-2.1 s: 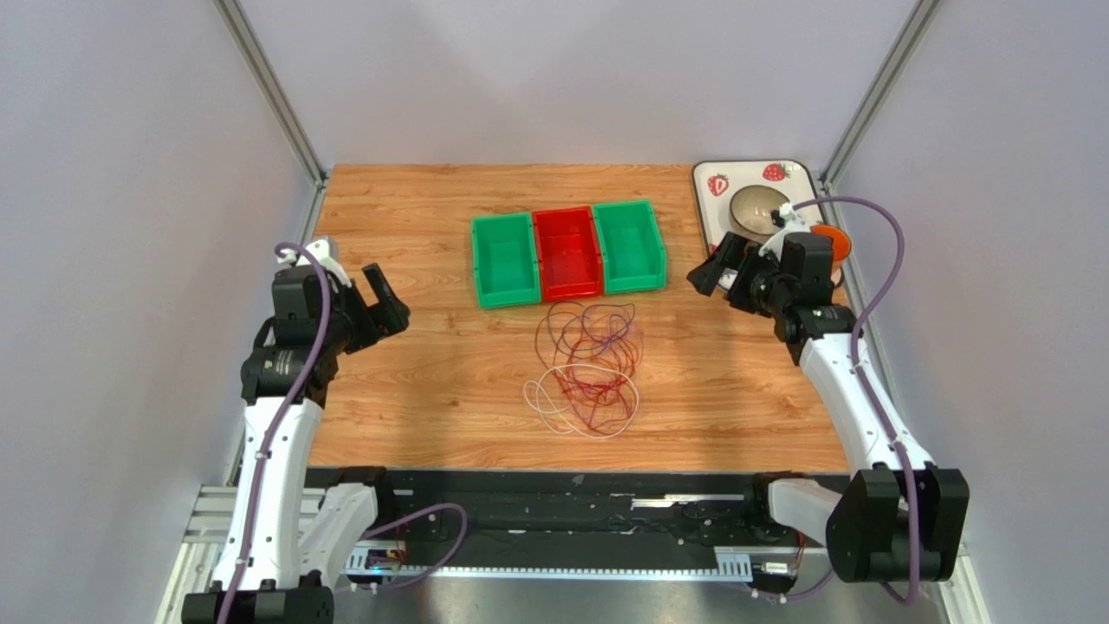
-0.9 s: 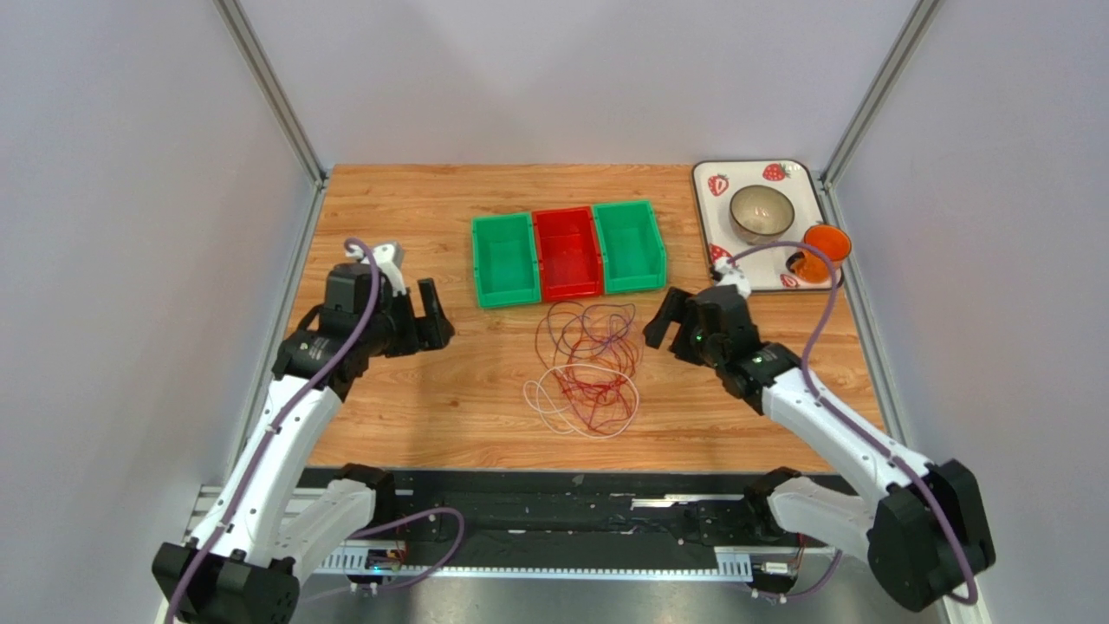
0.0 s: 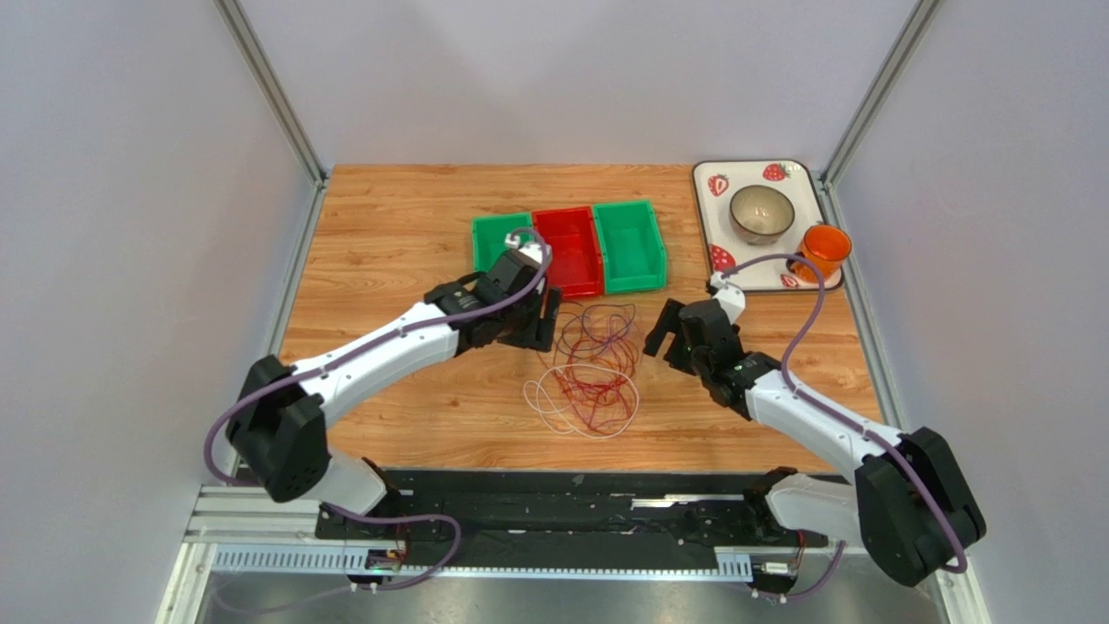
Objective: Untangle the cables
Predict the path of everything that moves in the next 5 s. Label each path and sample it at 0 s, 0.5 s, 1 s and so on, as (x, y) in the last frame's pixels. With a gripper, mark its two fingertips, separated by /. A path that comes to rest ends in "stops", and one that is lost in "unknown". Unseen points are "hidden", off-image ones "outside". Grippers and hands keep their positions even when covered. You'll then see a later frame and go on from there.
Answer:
dark blue cable: (591, 331) (591, 331) (591, 331) (591, 331) (591, 331) (589, 328) (580, 309) (540, 252) (516, 239) (556, 304) (543, 314)
white cable: (580, 400) (580, 400) (580, 400) (580, 400) (580, 400) (580, 400) (580, 402) (576, 413) (578, 426) stops
robot's left gripper: (514, 331)/(549, 338) (569, 323)/(596, 338) (570, 333)/(592, 352) (574, 341)/(592, 358) (589, 344)/(589, 344) (594, 307)/(594, 307) (583, 215)/(583, 215) (526, 185)/(526, 185) (512, 178)/(512, 178) (528, 281)/(528, 281) (525, 294)/(525, 294)
robot's right gripper: (648, 339)/(688, 354) (655, 338)/(692, 356) (652, 341)/(689, 359) (651, 342)/(688, 360) (650, 343)/(687, 361) (650, 344)/(686, 362) (648, 345)/(685, 362) (648, 345)/(684, 362) (638, 339)/(675, 351) (611, 328)/(644, 330) (570, 303)/(606, 306)

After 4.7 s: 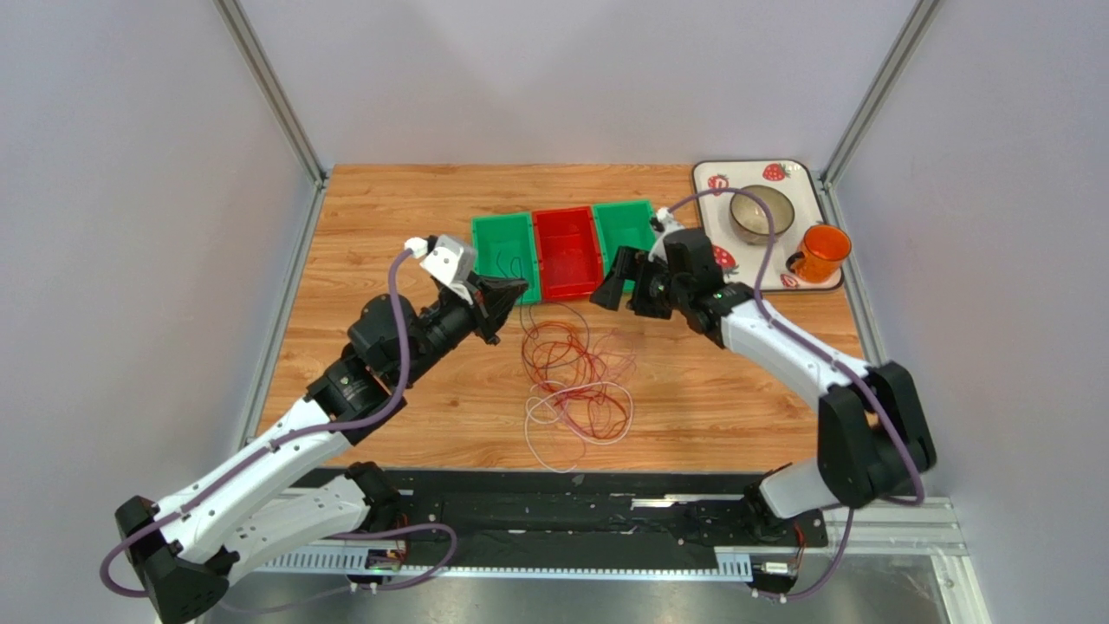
dark blue cable: (548, 314) (539, 314) (539, 314) (539, 315) (526, 232) (530, 237) (494, 202) (503, 228) (507, 242) (509, 253) (509, 256)
robot's left gripper: (525, 282)/(525, 282) (520, 302)/(520, 302) (519, 306)/(519, 306) (515, 298)/(515, 298) (489, 275)/(489, 275) (515, 269)/(515, 269) (482, 207)/(482, 207) (495, 213)/(495, 213) (518, 210)/(518, 210) (529, 234)/(529, 234) (527, 245)/(527, 245)
robot's right gripper: (592, 299)/(626, 305) (560, 317)/(597, 314) (571, 313)/(582, 312) (571, 301)/(571, 301) (586, 195)/(586, 195) (576, 206)/(576, 206) (514, 178)/(514, 178) (518, 207)/(518, 207) (516, 215)/(517, 215) (522, 228)/(523, 228) (524, 225)/(525, 225)

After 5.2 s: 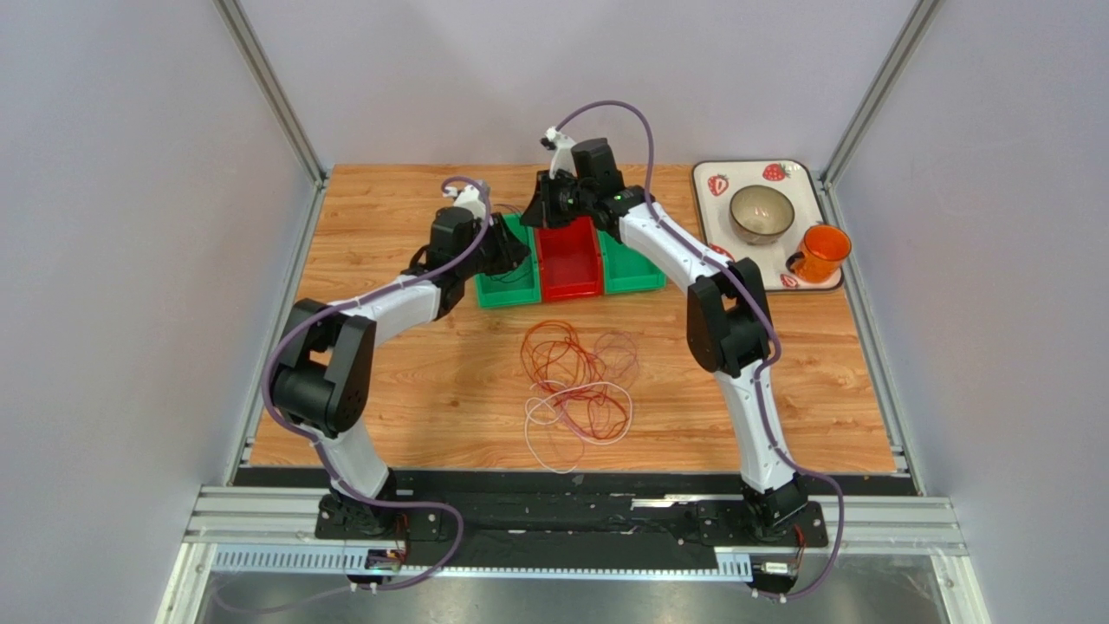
robot's left gripper: (520, 250)/(528, 249) (506, 246)/(522, 243) (469, 243)/(490, 239) (401, 293)/(428, 293) (389, 329)/(417, 332) (414, 327)/(439, 327) (497, 322)/(497, 322) (516, 289)/(516, 289) (503, 291)/(515, 290) (526, 329)/(547, 334) (568, 345)/(587, 351)
robot's right gripper: (523, 221)/(523, 221) (521, 228)/(521, 228) (514, 246)/(515, 246) (528, 271)/(528, 271) (514, 278)/(532, 266) (544, 243)/(572, 231) (636, 343)/(644, 342) (624, 327)/(633, 326) (620, 330)/(633, 330) (617, 332)/(640, 333) (625, 330)/(649, 332)

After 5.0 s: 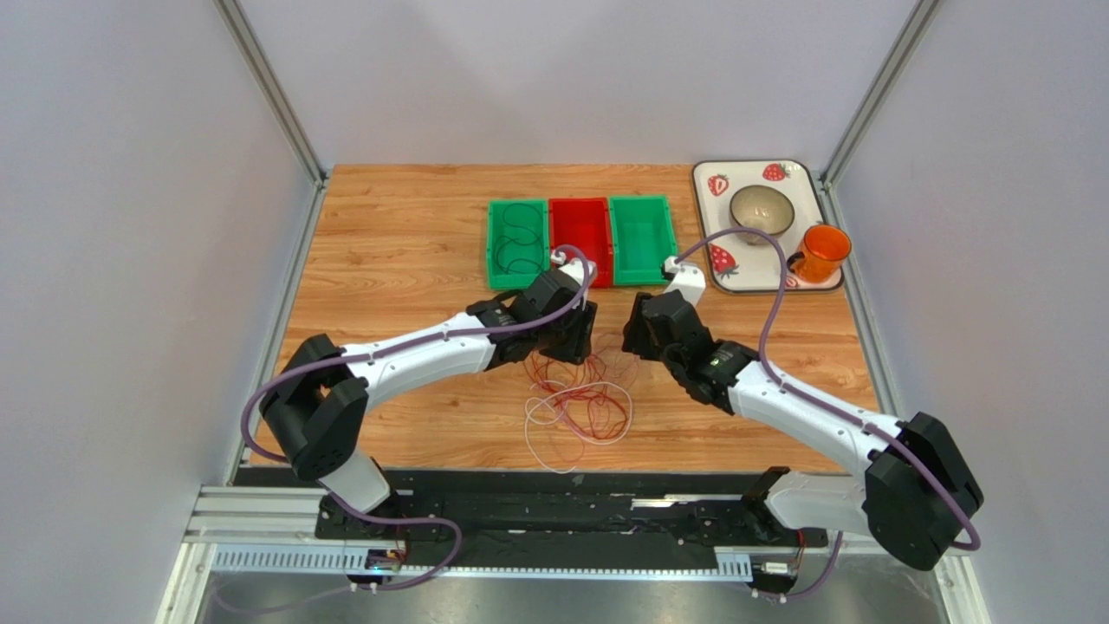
thin pink cable: (608, 359) (608, 358) (608, 352) (603, 262) (580, 263) (552, 286) (553, 274) (535, 260) (527, 258) (524, 254) (500, 205)
robot's left gripper: (570, 345)/(589, 351) (607, 346)/(625, 355) (620, 349)/(620, 349) (609, 234)/(609, 234) (583, 250)/(583, 250) (556, 271)/(556, 271) (548, 261)/(548, 261) (528, 223)/(528, 223) (521, 217)/(521, 217) (517, 216)/(517, 216) (476, 138)/(476, 138)
robot's right gripper: (627, 329)/(650, 332) (676, 334)/(701, 348) (678, 336)/(702, 351) (666, 332)/(689, 343) (656, 332)/(679, 341) (635, 336)/(661, 341) (558, 341)/(582, 334) (534, 312)/(558, 303) (536, 312)/(562, 303) (532, 326)/(534, 325) (528, 319)/(528, 319)

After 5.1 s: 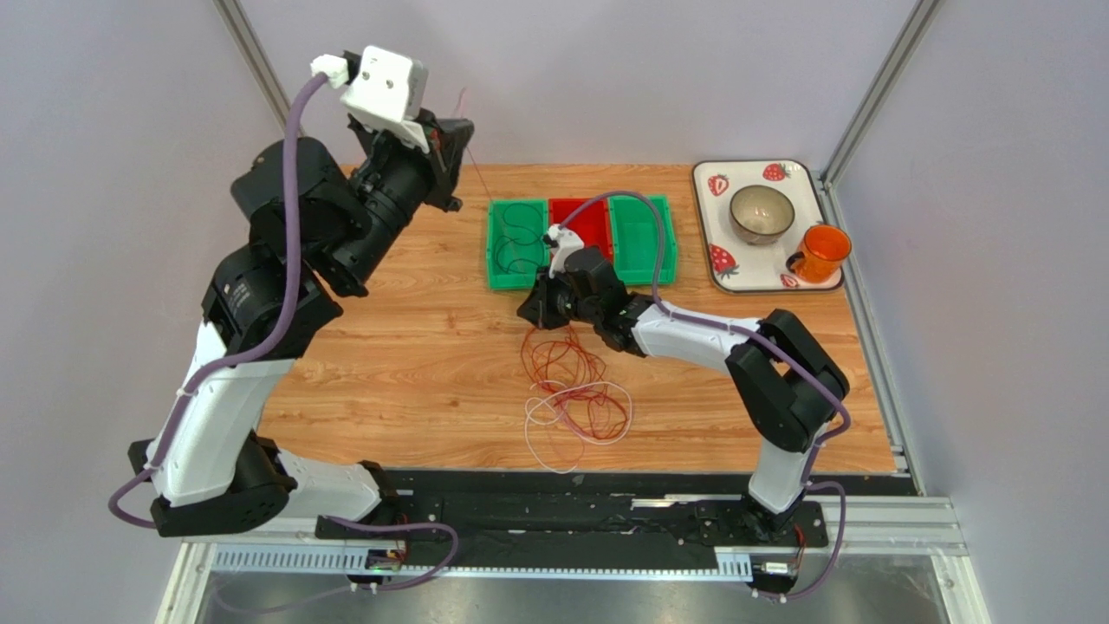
thin pink cable: (497, 199) (506, 179) (598, 179) (615, 79) hidden hidden (582, 173) (592, 172) (587, 193) (584, 224) (580, 238)
robot's left gripper: (468, 123)/(468, 123) (477, 106)/(477, 106) (570, 92)/(570, 92) (481, 17)/(481, 17) outside (525, 43)/(525, 43) (573, 68)/(573, 68) (582, 73)/(582, 73) (581, 82)/(581, 82) (583, 113)/(583, 113) (579, 156)/(579, 156)
robot's right gripper: (522, 311)/(522, 311) (540, 306)/(574, 300) (628, 262)/(664, 273) (657, 263)/(683, 284) (654, 268)/(671, 283) stops

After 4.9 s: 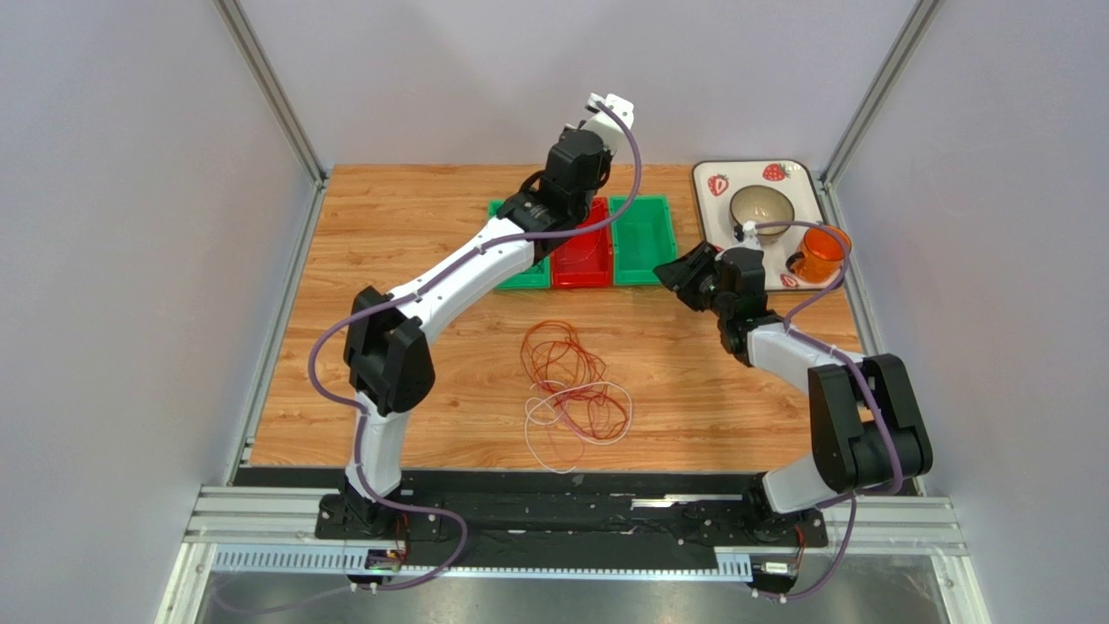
robot's left gripper: (580, 148)/(580, 148) (586, 186)/(586, 186) (573, 204)/(599, 215) (559, 210)/(600, 228) (506, 235)/(553, 248) (488, 354)/(528, 364) (502, 388)/(533, 396) (530, 383)/(556, 389) (531, 384)/(549, 388) (533, 396)/(544, 398) (535, 389)/(535, 389)
robot's right gripper: (656, 268)/(668, 278) (656, 267)/(668, 277) (655, 268)/(667, 278) (655, 268)/(667, 278) (651, 268)/(664, 277) (630, 300)/(648, 305) (635, 359)/(655, 362) (634, 369)/(654, 372) stops

